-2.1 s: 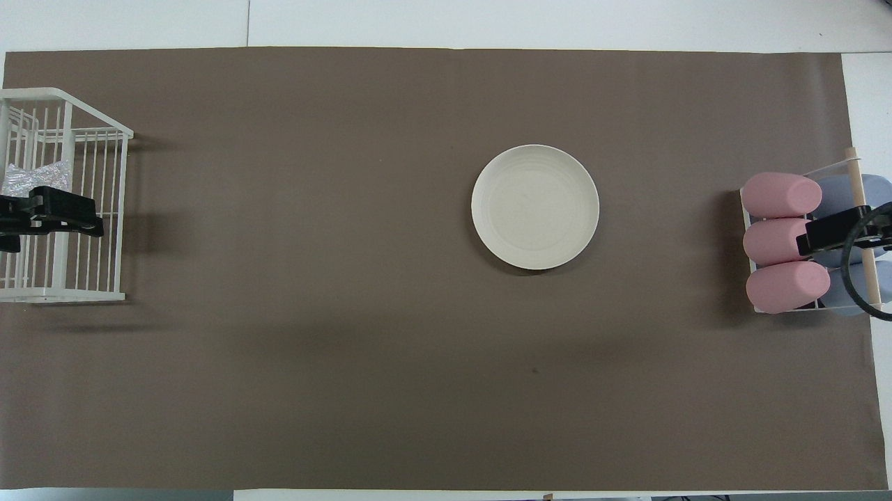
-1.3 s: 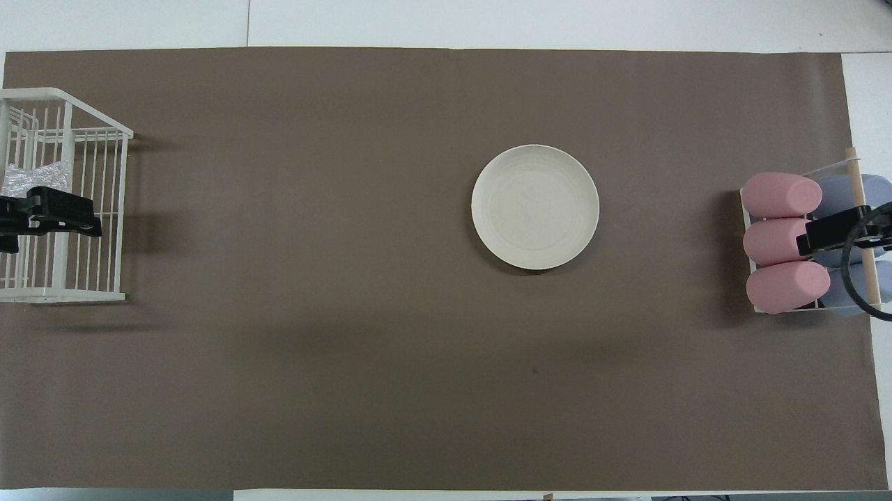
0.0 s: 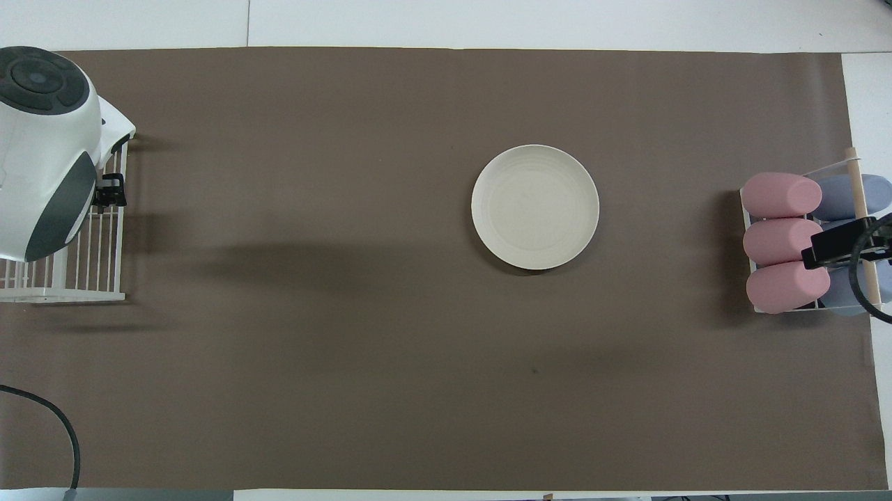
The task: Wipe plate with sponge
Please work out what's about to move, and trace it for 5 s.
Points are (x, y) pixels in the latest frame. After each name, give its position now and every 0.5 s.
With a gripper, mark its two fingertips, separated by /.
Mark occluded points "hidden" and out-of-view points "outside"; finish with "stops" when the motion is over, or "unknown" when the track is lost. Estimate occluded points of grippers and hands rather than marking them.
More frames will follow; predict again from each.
silver mesh sponge: hidden hidden hidden hidden hidden hidden (84, 218) (119, 200) (210, 218) (323, 290) (404, 334)
robot's left gripper: (93, 206)/(13, 206) (99, 200)/(28, 194) (85, 195)/(21, 188) (51, 194)/(41, 193) (48, 193)/(44, 192) (33, 186)/(29, 186) (70, 199)/(65, 200) (85, 185)/(83, 187) (180, 211)/(179, 213) (297, 291)/(297, 293) (385, 340)/(385, 339)
robot's right gripper: (888, 254)/(809, 258) (888, 252)/(808, 256) (889, 250)/(809, 255) (889, 250)/(809, 254) outside/(816, 254) outside/(811, 249) (839, 255)/(759, 222) (756, 272)/(700, 211) (687, 313)/(654, 237) (658, 324)/(630, 247) (527, 362)/(512, 282)

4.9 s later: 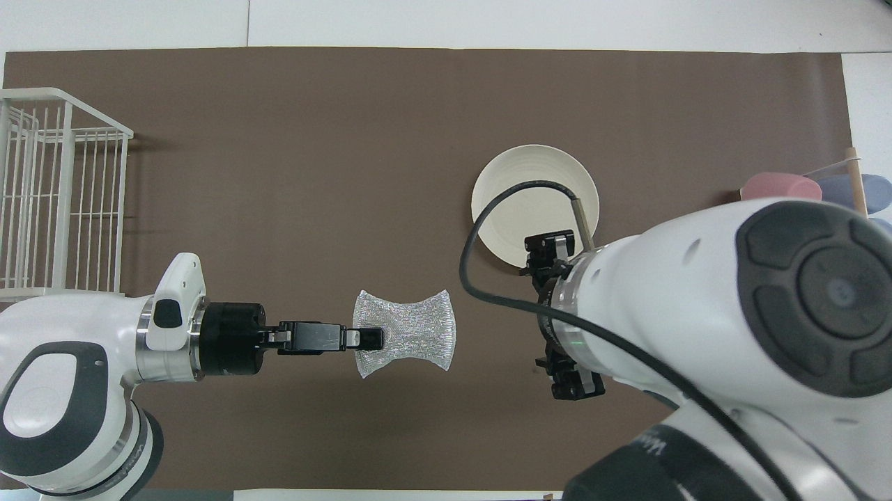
silver mesh sponge: (404, 333) (404, 343) (402, 344) (399, 346) (395, 353) (427, 313) (469, 254) (505, 234) (545, 226) (530, 229) (503, 238)
robot's left gripper: (380, 336)/(380, 336) (384, 350)/(384, 350) (380, 352)/(380, 352) (377, 352)/(377, 351) (377, 357)/(377, 356) (360, 359)/(361, 355) (332, 352)/(324, 350) (289, 360)/(260, 362) (227, 356)/(185, 358) (166, 325)/(112, 326) (140, 306)/(85, 309)
robot's right gripper: (544, 356)/(527, 275) (447, 394)/(440, 314) (423, 397)/(415, 321) (411, 383)/(405, 333) (401, 361)/(400, 352) (418, 340)/(417, 332) (477, 237)/(476, 231) (519, 232)/(517, 227) (550, 219)/(547, 215) (542, 222)/(540, 217) (507, 228)/(505, 223)

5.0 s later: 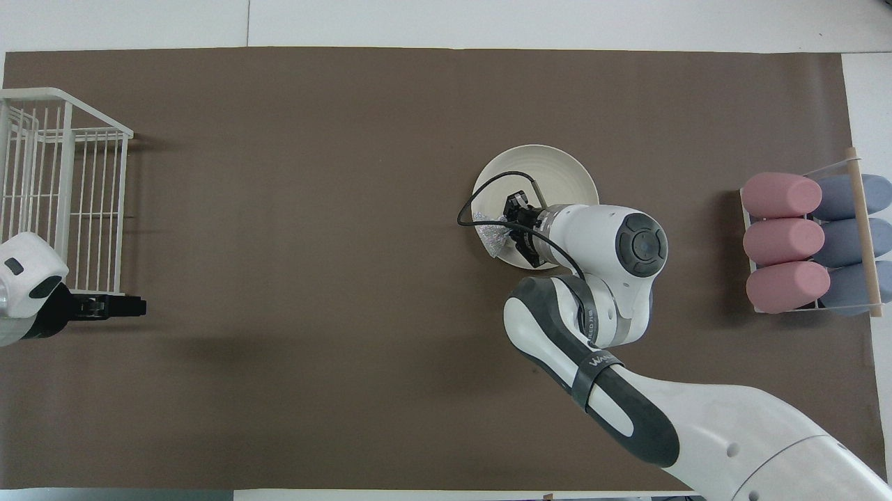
silver mesh sponge: (503, 238) (548, 218) (518, 229) (506, 235) (523, 252) (522, 289) (476, 313) (433, 318) (436, 314) (438, 311) (441, 308)
robot's left gripper: (140, 306)/(85, 309) (140, 306)/(85, 308) (141, 306)/(85, 308) (144, 306)/(88, 309) (198, 290)/(160, 306) (252, 265)/(237, 291) (278, 258)/(274, 290) (347, 266)/(338, 301) (409, 270)/(392, 306) (418, 274)/(410, 298) (420, 287)/(419, 289)
robot's right gripper: (507, 228)/(505, 223) (557, 207)/(555, 202) (512, 225)/(510, 220) (508, 229)/(506, 225) (531, 245)/(529, 239) (534, 288)/(530, 280) (491, 308)/(488, 300) (448, 315)/(446, 307) (451, 310)/(449, 302) stops

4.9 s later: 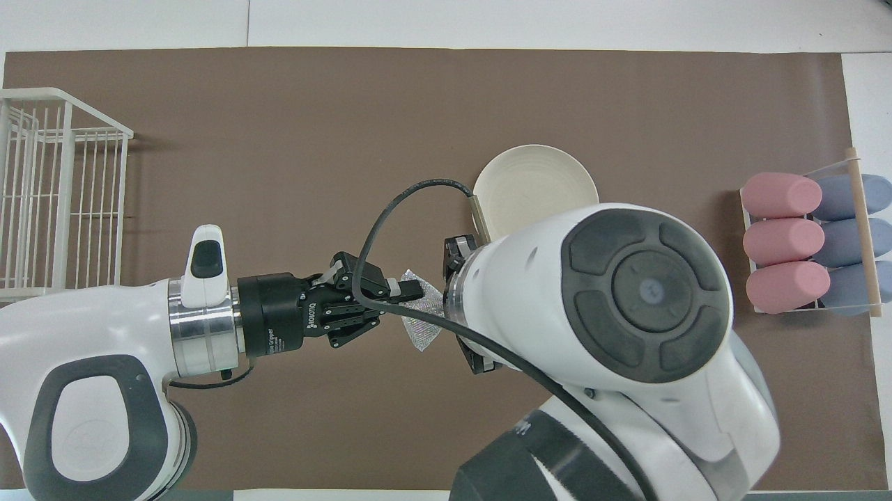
silver mesh sponge: (439, 309) (442, 305) (389, 306) (336, 308) (281, 311) (192, 331) (48, 326) hidden hidden hidden hidden
robot's left gripper: (420, 287)/(419, 289) (420, 286)/(419, 288) (401, 274)/(400, 276) (319, 263)/(318, 265) (255, 288)/(254, 289) (180, 309)/(178, 310) (44, 300)/(41, 300) outside outside (7, 179)/(4, 178) (24, 182)/(21, 182)
robot's right gripper: (453, 308)/(452, 300) (487, 305)/(475, 266) (654, 293)/(598, 235) (734, 288)/(659, 253) (824, 245)/(741, 243) (840, 231)/(757, 238) (861, 234)/(783, 241) (860, 218)/(781, 224) stops

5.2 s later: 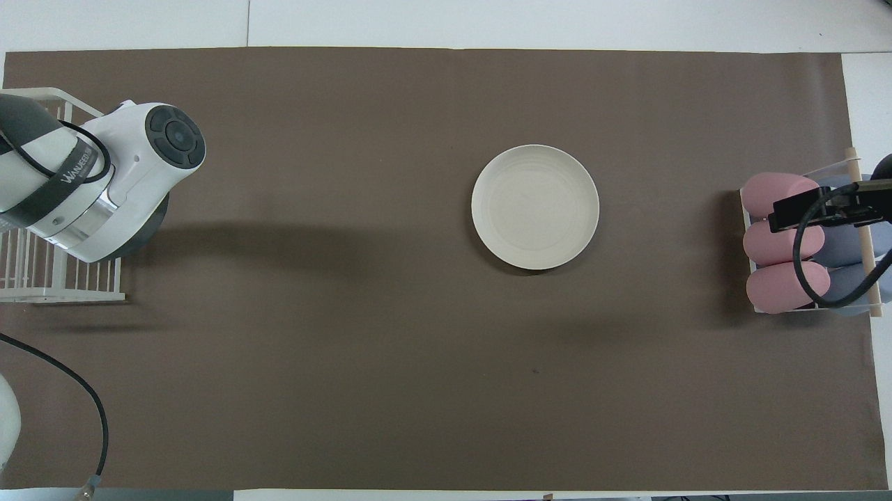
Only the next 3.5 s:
robot's left gripper: (29, 182)/(26, 182) (61, 181)/(14, 180) (85, 184)/(11, 184) (94, 179)/(16, 194) (49, 218)/outside (96, 249)/(19, 275) (84, 214)/(10, 241) (94, 221)/(19, 242)

